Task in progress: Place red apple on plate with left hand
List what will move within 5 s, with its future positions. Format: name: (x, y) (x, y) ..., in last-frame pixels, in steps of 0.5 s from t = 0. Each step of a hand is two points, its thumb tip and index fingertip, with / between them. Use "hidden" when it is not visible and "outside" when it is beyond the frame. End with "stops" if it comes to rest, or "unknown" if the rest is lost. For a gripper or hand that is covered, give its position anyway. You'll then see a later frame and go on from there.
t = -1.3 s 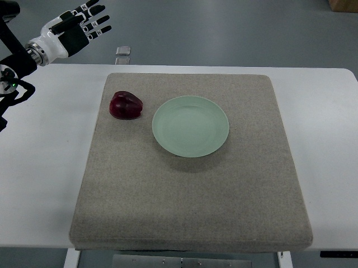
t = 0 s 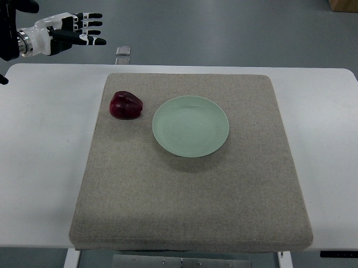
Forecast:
dark red apple: (126, 106) (126, 106) (126, 106) (126, 106) (126, 106) (126, 106) (130, 99) (134, 93) (159, 102) (187, 115) (186, 122)
black and white robot hand: (106, 42)/(102, 16) (113, 68)/(121, 31) (118, 93)/(135, 54) (123, 117)/(144, 82) (123, 121)/(146, 88) (121, 123)/(144, 93) (126, 117)/(147, 90) (132, 111)/(150, 87) (155, 120)/(175, 97) (182, 133)/(205, 110) (181, 138)/(205, 115)

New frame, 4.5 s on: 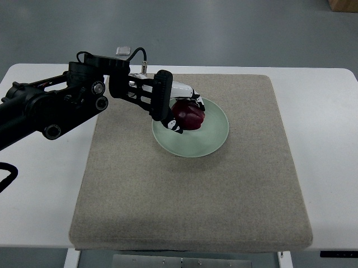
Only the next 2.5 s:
dark red apple: (187, 115) (186, 122) (187, 129) stops
black and white robot hand: (182, 133)/(205, 110) (181, 138)/(205, 115) (186, 119)/(206, 81) (165, 81)/(176, 54) (145, 42)/(146, 27) (124, 4)/(116, 0)

